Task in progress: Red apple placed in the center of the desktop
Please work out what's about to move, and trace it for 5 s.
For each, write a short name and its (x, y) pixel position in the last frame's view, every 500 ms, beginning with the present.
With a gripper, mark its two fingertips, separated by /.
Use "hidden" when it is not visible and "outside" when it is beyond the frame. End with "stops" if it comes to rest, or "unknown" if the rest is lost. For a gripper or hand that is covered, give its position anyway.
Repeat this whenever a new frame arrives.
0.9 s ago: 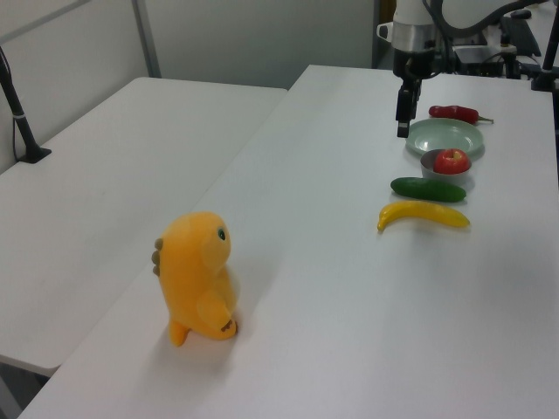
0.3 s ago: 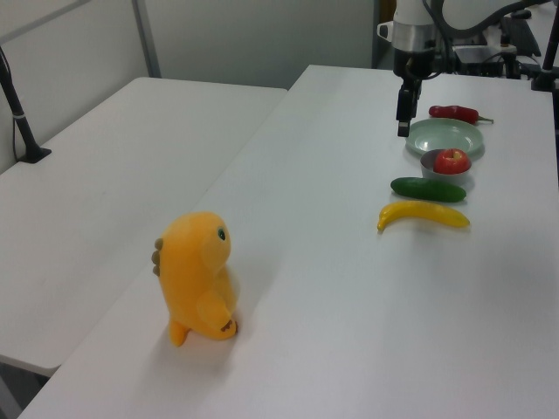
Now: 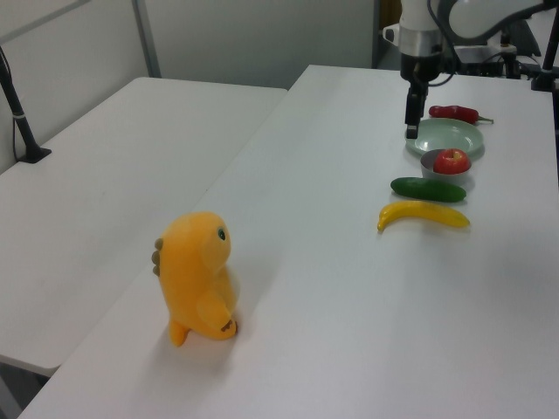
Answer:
red apple: (452, 164) (452, 164) (452, 164) (452, 164) (452, 164) (450, 163) (440, 151) (416, 131) (377, 138) (362, 154) (351, 166)
gripper: (417, 118)/(412, 138) (437, 118)/(431, 140) (449, 132)/(445, 155) (450, 142)/(447, 165) (452, 152)/(450, 173) (451, 155)/(450, 172) (442, 141)/(441, 158) (423, 118)/(420, 134) (381, 130)/(369, 143) (362, 153)/(348, 166) (360, 154)/(345, 169)

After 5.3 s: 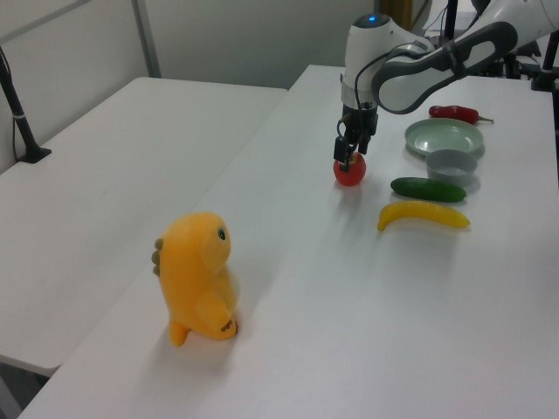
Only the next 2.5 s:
gripper: (362, 154)/(344, 170) (371, 150)/(353, 169) (405, 105)/(393, 125) (423, 107)/(412, 125) (424, 110)/(413, 128) (423, 110)/(414, 129)

